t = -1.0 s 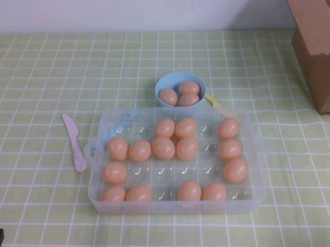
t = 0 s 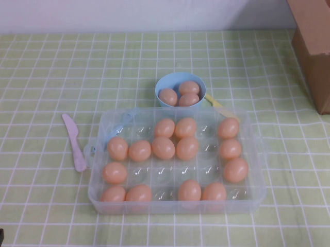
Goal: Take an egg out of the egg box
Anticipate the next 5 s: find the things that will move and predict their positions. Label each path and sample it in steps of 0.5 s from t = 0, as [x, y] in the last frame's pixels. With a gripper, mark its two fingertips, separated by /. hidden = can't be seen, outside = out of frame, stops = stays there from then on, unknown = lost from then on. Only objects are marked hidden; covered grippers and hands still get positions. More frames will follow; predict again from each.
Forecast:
brown egg: [187, 148] [187, 148] [187, 148] [187, 148] [187, 148] [187, 148] [187, 148] [187, 148] hidden hidden [178, 81]
robot's right gripper: outside outside outside outside [314, 181]/[314, 181] [263, 134]/[263, 134] [198, 148]/[214, 129] [180, 155]/[193, 140] [175, 127]/[187, 115] [167, 72]/[180, 58] [172, 80]/[188, 68]

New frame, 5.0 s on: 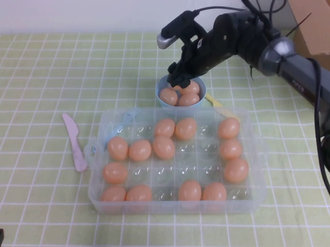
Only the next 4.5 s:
robot's right gripper: [172, 80]/[188, 68] [195, 70]/[196, 69] [227, 48]/[228, 48] outside outside outside outside outside stops

